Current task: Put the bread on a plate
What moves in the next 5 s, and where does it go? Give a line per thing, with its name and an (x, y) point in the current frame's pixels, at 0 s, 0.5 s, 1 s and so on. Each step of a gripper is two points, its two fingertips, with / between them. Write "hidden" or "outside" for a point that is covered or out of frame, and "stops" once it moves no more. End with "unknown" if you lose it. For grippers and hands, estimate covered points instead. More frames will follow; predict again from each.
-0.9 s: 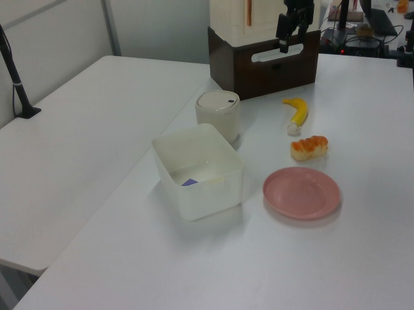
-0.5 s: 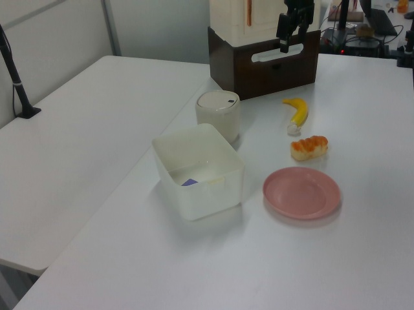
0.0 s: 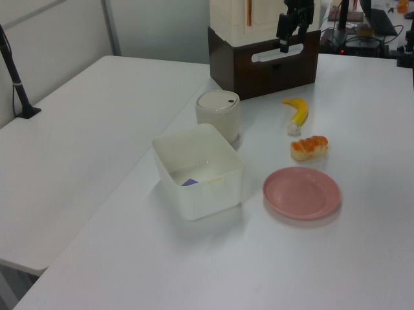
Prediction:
toasted bread roll: (309, 148) (309, 148) (309, 148) (309, 148) (309, 148) (309, 147) (308, 145) (304, 145) (301, 145) (303, 160) (302, 187)
gripper: (300, 43)/(285, 53) (300, 44)/(284, 53) (301, 66)/(292, 81) (308, 105)/(310, 125) (297, 133)/(304, 154) (295, 140)/(299, 153) (296, 145)/(297, 146) (291, 138)/(292, 138) (296, 133)/(296, 133) (293, 146)/(293, 146) (296, 157)/(297, 170)

